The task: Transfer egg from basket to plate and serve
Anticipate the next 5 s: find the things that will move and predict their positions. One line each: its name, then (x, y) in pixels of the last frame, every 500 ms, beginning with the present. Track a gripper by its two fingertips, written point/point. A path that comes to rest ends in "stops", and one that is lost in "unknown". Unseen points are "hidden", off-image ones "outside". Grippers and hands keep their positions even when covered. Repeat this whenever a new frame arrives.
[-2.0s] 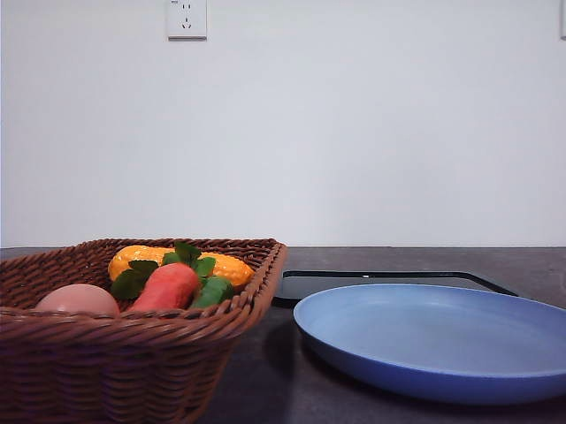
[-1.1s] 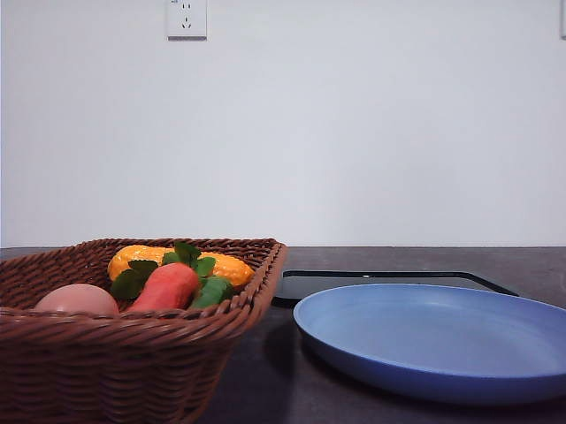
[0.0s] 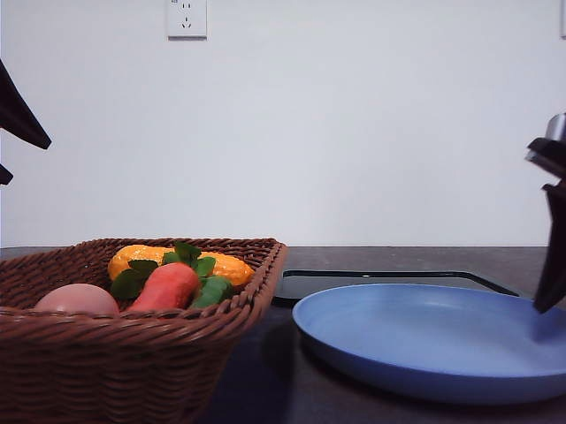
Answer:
brown egg: (77, 308) (77, 308) (77, 308) (77, 308) (77, 308) (72, 296) (123, 220) (307, 97) (362, 178) (372, 200) (372, 212)
blue plate: (445, 342) (435, 341) (465, 268) (475, 250) (485, 233) (486, 231) (477, 228) (432, 215) (421, 221) (422, 228) (410, 238)
robot's left gripper: (22, 173)/(48, 149) (21, 173)/(48, 149) (46, 125)/(80, 84) (50, 219)/(98, 195) (58, 317)/(111, 305) (66, 344)/(86, 341) (144, 205)/(159, 200) (325, 82)/(340, 72) (374, 207)/(391, 202) (358, 217)/(412, 203) (327, 155)/(382, 130)
robot's right gripper: (536, 303)/(563, 318) (535, 330)/(535, 330) (564, 250)/(564, 250) outside outside outside outside (529, 205)/(529, 205) (519, 210)/(519, 210) (522, 213)/(522, 213) (504, 236)/(504, 236)

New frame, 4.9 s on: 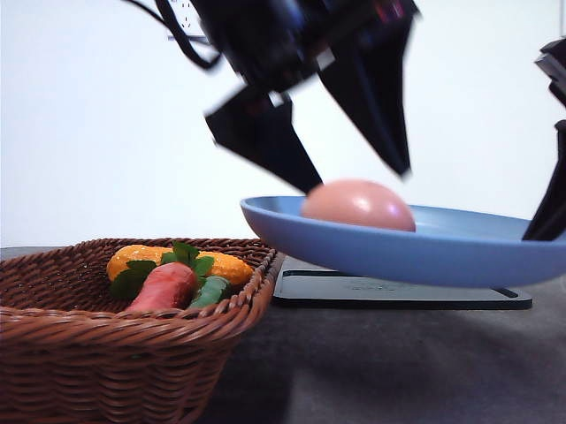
brown egg: (357, 212) (429, 211) (395, 265) (342, 264) (331, 264) stops
blue plate: (414, 242) (395, 223) (388, 272) stops
robot's left gripper: (342, 200)/(399, 182) outside outside outside outside (94, 71)/(94, 71) (63, 57)/(63, 57) (40, 97)/(40, 97) (34, 84)/(34, 84) outside outside
robot's right gripper: (515, 241)/(515, 241) (471, 227)/(471, 227) (454, 269)/(454, 269) (443, 265)/(461, 278) (475, 196)/(475, 196) (479, 81)/(479, 81) (494, 55)/(494, 55) (506, 99)/(506, 99) stops

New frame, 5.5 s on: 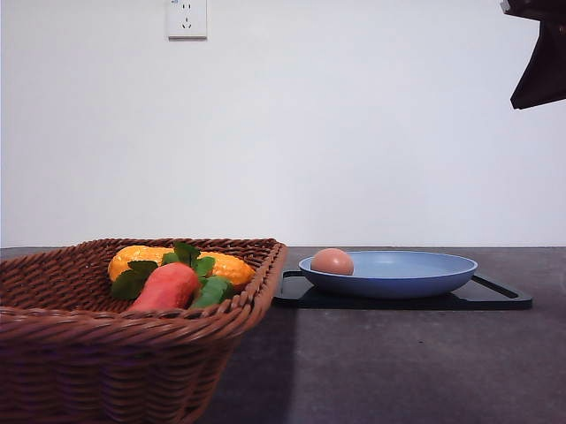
robot's right gripper: (505, 96)/(505, 96) (505, 96)/(505, 96) outside outside outside stops

